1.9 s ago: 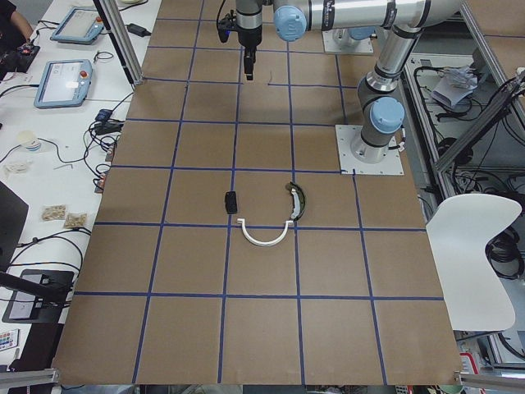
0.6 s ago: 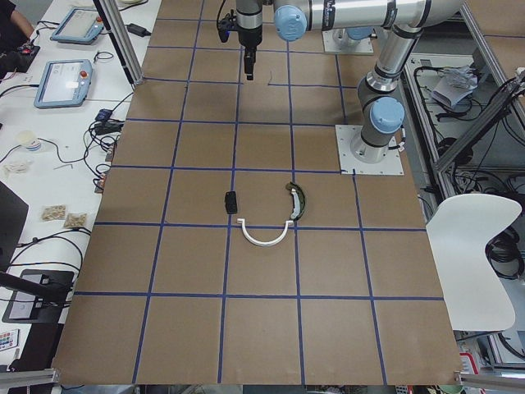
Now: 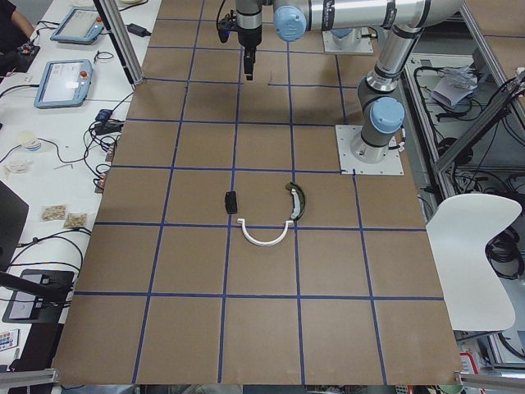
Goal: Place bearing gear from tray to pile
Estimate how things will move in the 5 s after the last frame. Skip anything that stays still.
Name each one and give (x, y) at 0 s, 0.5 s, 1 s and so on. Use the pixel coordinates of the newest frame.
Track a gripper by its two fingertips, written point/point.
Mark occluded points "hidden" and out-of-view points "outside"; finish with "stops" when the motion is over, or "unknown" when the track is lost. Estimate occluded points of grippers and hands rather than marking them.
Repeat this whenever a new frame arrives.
robot's right gripper: outside outside outside outside outside outside outside outside outside (225, 5)/(224, 3) (231, 56)/(231, 53)

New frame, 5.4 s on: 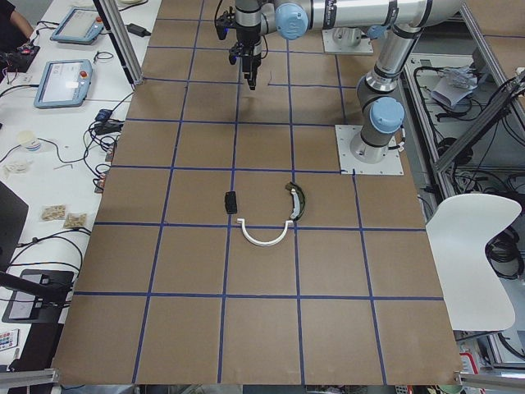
robot's left gripper: (248, 79)/(250, 63) (248, 79)/(250, 63) (246, 84)/(249, 67) (241, 82)/(246, 68) (242, 89)/(248, 75) (244, 96)/(249, 83) (245, 99)/(251, 87) (247, 100)/(252, 89) (248, 102)/(252, 91) (250, 99)/(251, 96) (247, 97)/(249, 93)
robot's right gripper: (252, 88)/(253, 85) (242, 78)/(244, 70) (231, 21)/(233, 10) outside outside outside outside outside stops

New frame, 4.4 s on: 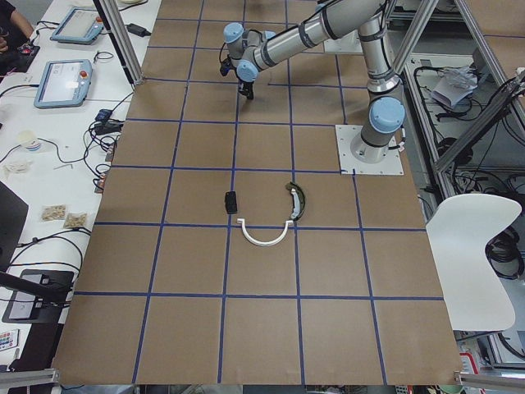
small black bearing gear: (252, 95) (246, 94) (239, 115) (230, 149) (238, 180) (250, 201) (255, 204) (260, 208) stops
small black bearing gear: hidden hidden hidden hidden hidden (230, 39) (238, 70) (246, 101) (247, 107) stops
robot's left gripper: (250, 100)/(252, 95) (248, 98)/(250, 94) (234, 102)/(236, 98) (225, 144)/(226, 140) (239, 188)/(239, 183) (254, 204)/(252, 198) (259, 207)/(258, 201) (259, 207)/(258, 201) (255, 208)/(252, 189) (222, 157)/(223, 139) (224, 111)/(229, 96)
robot's right gripper: outside outside outside outside outside (234, 57)/(235, 54) (247, 101)/(249, 98) (240, 87)/(245, 79) (228, 21)/(232, 12) outside outside

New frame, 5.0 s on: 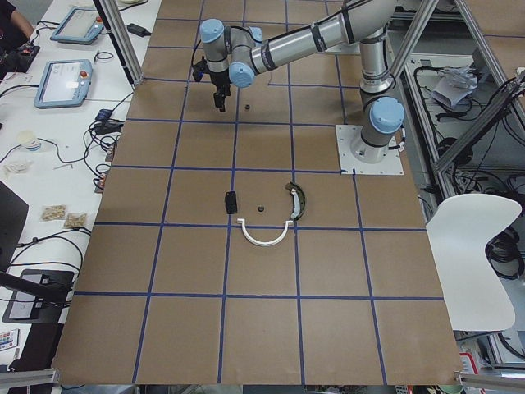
small black bearing gear: (247, 107) (247, 107) (247, 107) (247, 107) (246, 107) (243, 108) (241, 109) (237, 126) (236, 164) (247, 184) (256, 198)
robot's left gripper: (223, 113)/(228, 98) (236, 105)/(241, 91) (241, 111)/(246, 98) (242, 113)/(248, 100) (244, 114)/(249, 101) (246, 112)/(249, 106) (246, 109)/(248, 106) (232, 123)/(232, 119) (238, 171)/(238, 166) (253, 196)/(252, 191) (257, 201)/(256, 195)

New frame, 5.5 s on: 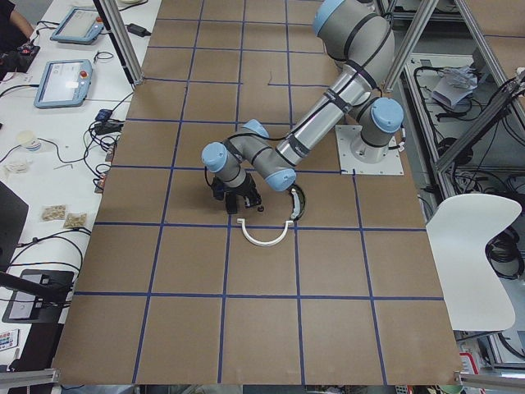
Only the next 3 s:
robot's left gripper: (260, 204)/(259, 198) (261, 207)/(260, 198) (257, 210)/(255, 190) (227, 171)/(229, 152) (226, 113)/(227, 95) (242, 78)/(243, 62) (251, 75)/(253, 59)

